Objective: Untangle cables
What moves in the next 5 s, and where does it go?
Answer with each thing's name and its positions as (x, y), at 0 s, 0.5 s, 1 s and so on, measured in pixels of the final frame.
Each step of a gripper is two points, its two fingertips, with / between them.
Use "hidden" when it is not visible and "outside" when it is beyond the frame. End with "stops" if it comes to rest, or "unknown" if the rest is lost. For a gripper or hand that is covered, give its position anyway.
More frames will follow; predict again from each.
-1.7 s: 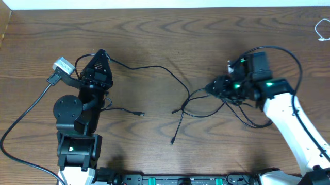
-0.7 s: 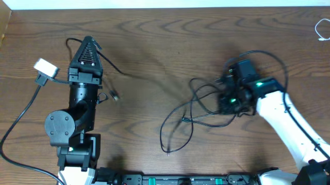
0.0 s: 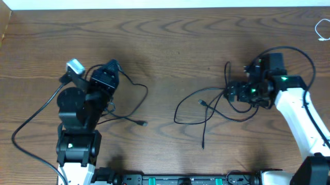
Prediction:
black USB cable: (119, 96) (124, 98) (129, 100) (131, 101) (132, 101) (136, 99) (174, 94) (224, 89) (221, 91) (216, 88) (228, 72)
long black cable: (219, 103) (219, 97) (219, 91) (254, 79) (311, 72) (313, 78) (308, 73) stops
robot's left gripper: (114, 60)/(114, 60) (131, 71)/(131, 71) (131, 72)/(132, 71) (132, 73)/(132, 72) (132, 74)/(132, 73) (132, 77)/(132, 77) (186, 69)/(187, 69) (199, 92)/(215, 90) (172, 91)/(191, 90) (149, 88)/(172, 87) (147, 88)/(170, 86)
robot's right gripper: (226, 93)/(249, 97) (209, 95)/(231, 101) (217, 91)/(217, 91) (294, 45)/(294, 45) outside outside outside (303, 42)/(318, 58) (249, 67)/(272, 76) (248, 71)/(248, 71) outside

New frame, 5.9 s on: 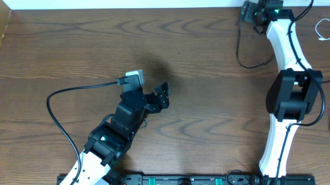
black USB cable: (255, 36) (262, 32) stops
robot's left gripper: (143, 87)/(166, 84) (143, 87)/(167, 84) (136, 82)/(162, 82) (66, 74)/(96, 62) (65, 92)/(94, 80) (72, 123)/(101, 111) stops
robot's right gripper: (246, 11)/(267, 16) outside outside outside outside outside (316, 134)/outside (275, 110)/(316, 111) (256, 100)/(290, 94) (250, 101)/(281, 95) (246, 103)/(276, 97)

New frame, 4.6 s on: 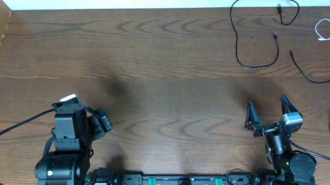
robot's left gripper: (72, 123)/(101, 111) (72, 123)/(101, 111) (72, 123)/(101, 111) (72, 123)/(101, 111) (72, 123)/(101, 111) (72, 123)/(101, 111) (72, 123)/(101, 111) (72, 123)/(101, 111) (67, 132)/(97, 120) (83, 114)/(109, 107) (95, 105)/(121, 102)
robot's right gripper: (249, 102)/(280, 96) (245, 103)/(275, 98) (243, 104)/(272, 99) (242, 106)/(269, 100) (242, 106)/(269, 100) (249, 103)/(278, 101) (251, 102)/(280, 102) stops

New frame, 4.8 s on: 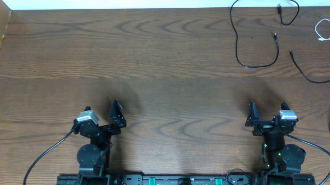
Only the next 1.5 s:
robot's left gripper: (90, 106)/(115, 101) (97, 104)/(123, 104) stops

